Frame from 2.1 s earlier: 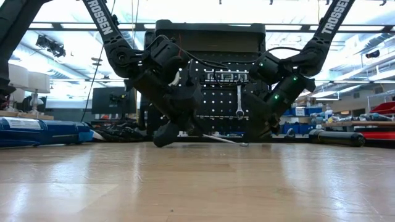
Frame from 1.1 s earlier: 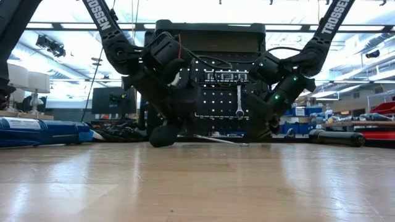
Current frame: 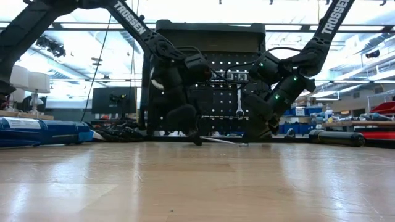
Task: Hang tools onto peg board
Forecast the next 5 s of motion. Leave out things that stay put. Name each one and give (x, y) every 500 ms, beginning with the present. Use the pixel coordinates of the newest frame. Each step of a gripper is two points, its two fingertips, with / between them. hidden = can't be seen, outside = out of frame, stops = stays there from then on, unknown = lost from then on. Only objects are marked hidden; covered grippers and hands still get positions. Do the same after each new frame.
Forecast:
silver combination wrench: (222, 141) (222, 128) (221, 112) (219, 89) (218, 74) hidden hidden hidden hidden hidden hidden
robot's left gripper: (201, 143)/(198, 147) (200, 143)/(199, 145) (196, 123)/(195, 125) (217, 89)/(220, 90) (204, 80)/(210, 81) (212, 85)/(219, 85) (211, 86)/(217, 86) (211, 94)/(218, 94) (212, 92)/(218, 92) (211, 96)/(217, 97) (212, 99)/(226, 101)
robot's right gripper: (243, 143)/(243, 143) (242, 142)/(243, 142) (248, 112)/(250, 113) (264, 104)/(267, 104) (250, 81)/(252, 82) (249, 85)/(251, 85) (253, 89)/(255, 89) stops

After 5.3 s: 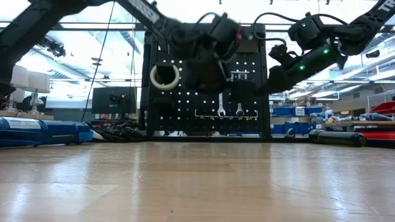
robot's left gripper: (215, 94)/(234, 99) (210, 73)/(220, 78) (193, 63)/(201, 68) (184, 67)/(192, 72) (169, 58)/(178, 60) (144, 63)/(154, 62) (143, 71)/(156, 70) (155, 78)/(167, 79) (154, 77)/(158, 77) (156, 74)/(157, 74) (154, 69)/(155, 69)
robot's right gripper: (255, 94)/(256, 94) (256, 97)/(257, 97) (257, 100)/(258, 100) (250, 87)/(251, 89) (247, 75)/(248, 76) (246, 71)/(247, 71) (243, 70)/(249, 69) (245, 74)/(250, 73) (247, 80)/(253, 78) (250, 86)/(255, 84) (248, 84)/(253, 82)

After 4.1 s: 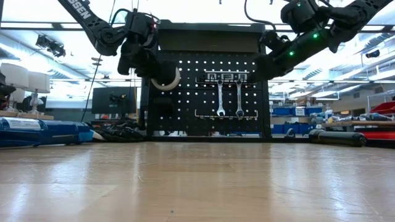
masking tape roll: (165, 76) (165, 73) (165, 70) (166, 69) (163, 68) (154, 91) (146, 113) (132, 126) (118, 136) (122, 138) (126, 141)
robot's left gripper: (156, 76)/(157, 76) (155, 72)/(156, 72) (156, 69)/(157, 69) (155, 67)/(156, 67) (152, 65)/(153, 66) (147, 67)/(149, 68) (151, 113)/(151, 114) (144, 120)/(145, 123) (181, 74)/(189, 77) (172, 57)/(182, 61) (174, 58)/(184, 61)
robot's right gripper: (248, 81)/(253, 80) (250, 86)/(255, 84) (248, 83)/(252, 82) (248, 84)/(252, 82) (248, 84)/(252, 82) (248, 85)/(253, 84) (248, 86)/(253, 86) (247, 85)/(252, 85) (236, 75)/(245, 75) (230, 90)/(242, 88) (232, 90)/(244, 90)

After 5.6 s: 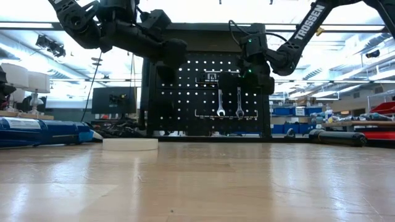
metal wire tool rack: (226, 115) (226, 115) (226, 115) (226, 115) (226, 115) (226, 115) (226, 114) (226, 114) (222, 122) (218, 129) (218, 129)
robot's right gripper: (233, 89)/(245, 90) (231, 90)/(243, 91) (227, 99)/(239, 100) (231, 100)/(240, 100) (236, 103)/(238, 103) (235, 103)/(237, 103) (234, 103)/(237, 102) (228, 106)/(237, 104) (229, 97)/(238, 96) (234, 102)/(243, 101) (225, 104)/(233, 102)

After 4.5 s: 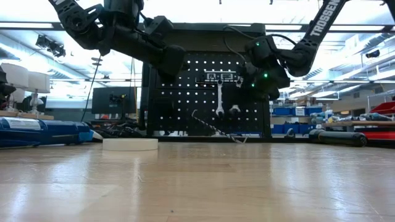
robot's right gripper: (234, 102)/(243, 101) (225, 104)/(233, 102) (218, 108)/(225, 108) (222, 114)/(229, 113) (222, 112)/(229, 111) (214, 104)/(221, 104) (214, 82)/(221, 80) (209, 38)/(214, 40) (217, 51)/(221, 52) (233, 75)/(241, 74) (239, 80)/(249, 81)

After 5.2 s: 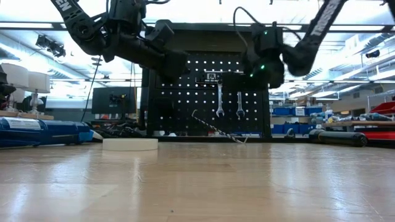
robot's right gripper: (235, 87)/(246, 86) (231, 91)/(242, 90) (233, 90)/(244, 90) (231, 89)/(242, 90) (233, 92)/(244, 92) (235, 93)/(242, 93) (236, 94)/(240, 94) (236, 94)/(239, 94) (236, 94)/(239, 94) (235, 94)/(238, 94) (235, 90)/(238, 90)

